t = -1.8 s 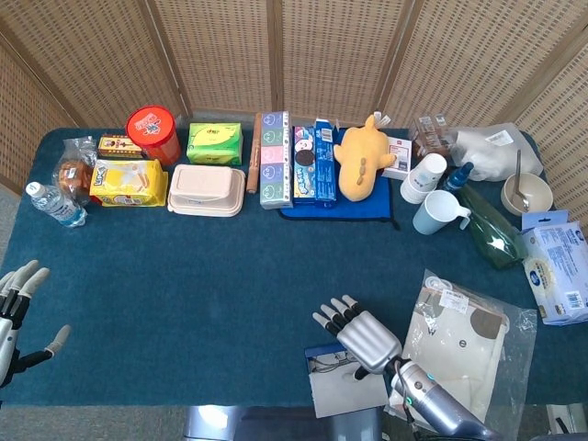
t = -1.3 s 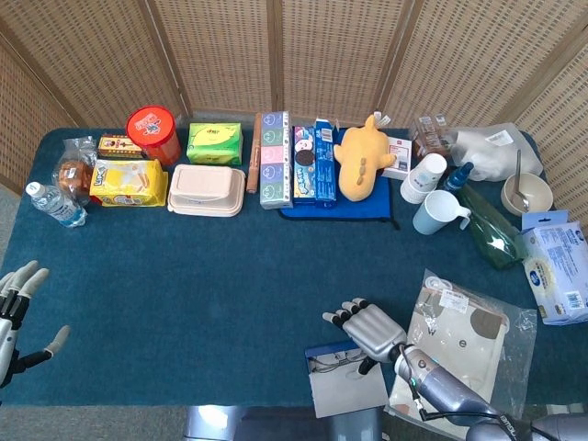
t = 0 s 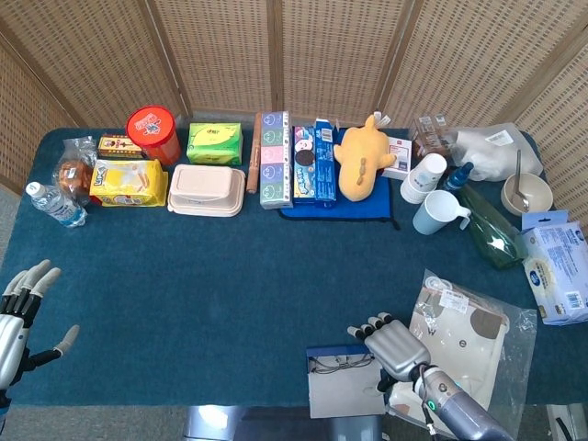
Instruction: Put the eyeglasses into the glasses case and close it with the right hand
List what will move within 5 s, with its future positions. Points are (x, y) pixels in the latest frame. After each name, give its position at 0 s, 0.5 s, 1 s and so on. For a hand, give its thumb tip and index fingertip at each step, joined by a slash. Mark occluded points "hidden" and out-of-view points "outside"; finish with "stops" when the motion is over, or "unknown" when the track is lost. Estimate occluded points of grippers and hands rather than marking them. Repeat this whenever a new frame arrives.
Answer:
blue glasses case: (345, 381) (345, 381) (345, 381) (345, 381) (345, 381) (345, 381) (344, 379) (342, 375) (340, 367) (339, 362) (339, 362)
left robot hand: (76, 328)/(59, 271) (72, 329)/(51, 272) (62, 331)/(40, 274) (49, 339)/(24, 282) (38, 344)/(9, 288) (26, 350)/(1, 295) (20, 353)/(0, 298) (18, 354)/(0, 299) (15, 355)/(0, 300) stops
right robot hand: (367, 390)/(349, 330) (370, 398)/(351, 326) (386, 409)/(366, 342) (389, 421)/(367, 355) (381, 427)/(354, 365) (369, 431)/(337, 369) (364, 431)/(330, 368) (364, 432)/(328, 370) (361, 411)/(324, 364) (358, 393)/(325, 362) (355, 392)/(332, 369)

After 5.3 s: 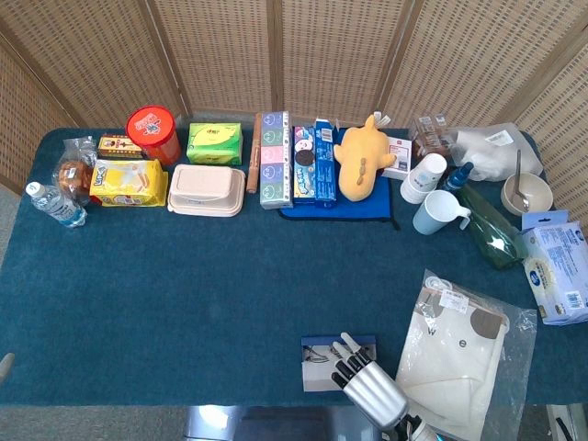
blue glasses case: (339, 363) (334, 360) (327, 350) (318, 340) (314, 335) (313, 333) (313, 333) (313, 333) (312, 330) (316, 315) (326, 293)
thin black-framed eyeglasses: (335, 354) (331, 351) (323, 348) hidden hidden hidden hidden hidden hidden hidden hidden
left robot hand: (11, 356)/(0, 300) (9, 356)/(0, 300) (10, 354)/(0, 299) (13, 353)/(0, 298) (13, 353)/(0, 298) (15, 354)/(0, 299) (22, 352)/(0, 297) (23, 356)/(0, 301) (21, 356)/(0, 301) (22, 355)/(0, 300) (29, 352)/(3, 296)
right robot hand: (354, 394)/(334, 374) (348, 391)/(328, 371) (337, 372)/(319, 356) (326, 353)/(309, 337) (320, 344)/(296, 318) (316, 342)/(286, 305) (315, 347)/(278, 312) (318, 347)/(287, 318) (318, 343)/(288, 316) (323, 328)/(298, 302) (333, 306)/(310, 273)

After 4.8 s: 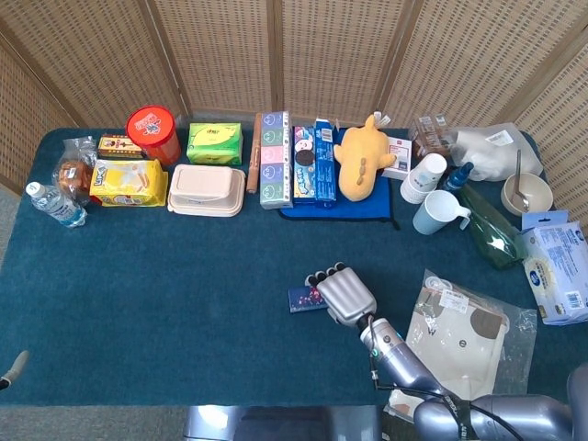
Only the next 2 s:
blue glasses case: (324, 297) (327, 288) (330, 280) stops
left robot hand: (26, 353)/(0, 298) (33, 350)/(7, 295) (41, 347)/(15, 291) (55, 342)/(38, 285) (70, 340)/(59, 284)
right robot hand: (330, 311)/(308, 282) (338, 299)/(314, 261) (352, 288)/(327, 241) (421, 292)/(406, 247) (479, 316)/(471, 274)

